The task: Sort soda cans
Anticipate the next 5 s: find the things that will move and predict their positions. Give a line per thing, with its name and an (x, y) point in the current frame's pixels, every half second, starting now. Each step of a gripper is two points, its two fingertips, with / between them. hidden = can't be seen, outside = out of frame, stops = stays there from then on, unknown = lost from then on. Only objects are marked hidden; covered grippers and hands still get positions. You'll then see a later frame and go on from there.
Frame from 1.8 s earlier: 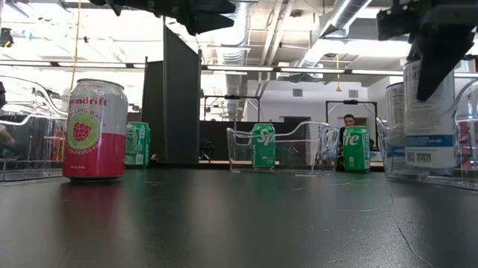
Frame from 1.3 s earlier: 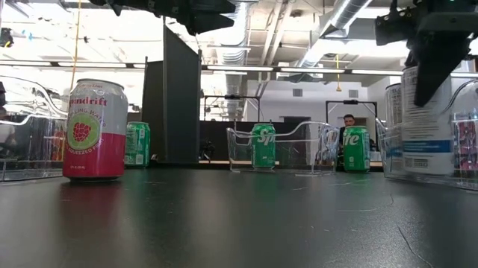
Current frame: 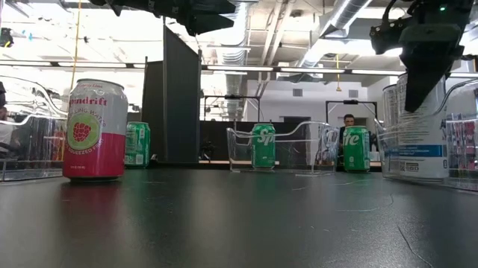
right gripper: (409, 112)/(423, 110) (408, 112)/(423, 109) (407, 112)/(432, 105) (408, 106)/(436, 96) (411, 80)/(429, 80) outside outside outside outside outside outside

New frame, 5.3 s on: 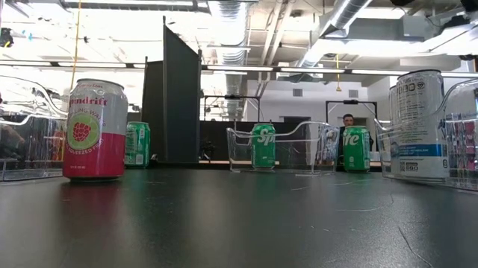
white and blue Celsius can: hidden hidden (456, 33) (467, 15) (466, 62) (458, 104) (451, 115) (452, 119) stops
right gripper: outside outside outside outside outside (449, 85)/(462, 83) (439, 94)/(457, 92) (436, 100)/(458, 96) (424, 85)/(445, 80) (404, 57)/(423, 51) (388, 34)/(405, 28)

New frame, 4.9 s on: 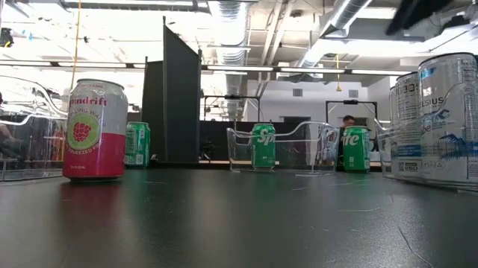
left gripper: outside (218, 0)/(219, 15) (189, 11)/(184, 31) (119, 62)/(122, 63) (109, 64)/(120, 69) (114, 61)/(125, 66) (127, 55)/(135, 56) (141, 48)/(145, 46) (107, 66)/(118, 74) (99, 64)/(115, 78) (130, 64)/(135, 67)

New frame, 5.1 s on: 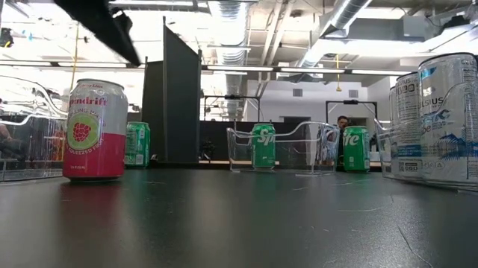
left gripper: (137, 65)/(140, 64) (132, 40)/(138, 41) (127, 15)/(136, 18) (130, 53)/(134, 53) (115, 66)/(124, 72) (100, 72)/(113, 81) (103, 73)/(114, 85) (104, 72)/(115, 85) (103, 75)/(115, 87) (101, 83)/(112, 91) (98, 91)/(109, 96)

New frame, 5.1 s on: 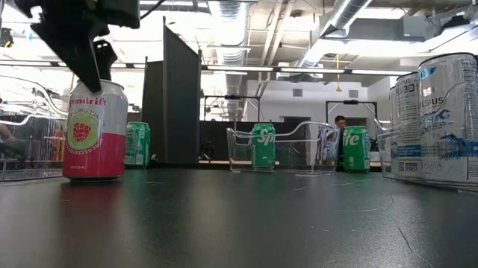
pink and white Spindrift can: (96, 130) (96, 130) (106, 130) (108, 123) (99, 106) (90, 89) (95, 123) (94, 137) (96, 137) (95, 128) (93, 132)
left gripper: (97, 93)/(108, 97) (90, 116)/(106, 114) (105, 121)/(114, 117) (113, 118)/(114, 113) (109, 103)/(99, 99) (105, 88)/(84, 85) (111, 121)/(90, 116) (108, 136)/(88, 128) (111, 134)/(89, 128) (109, 125)/(87, 121) (108, 128)/(84, 121)

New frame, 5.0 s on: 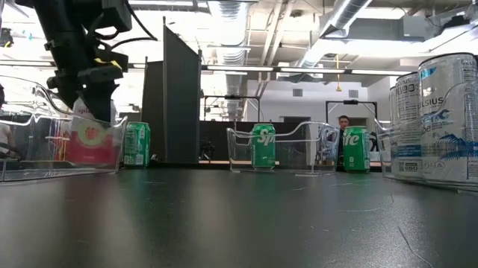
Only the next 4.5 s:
left gripper: (108, 128)/(84, 121) (115, 123)/(89, 118) (120, 113)/(98, 110) (135, 91)/(117, 92) (140, 62)/(124, 67) (116, 44)/(104, 49) (91, 25)/(84, 31) (70, 13)/(64, 18) (54, 13)/(45, 13) (37, 13)/(26, 8)

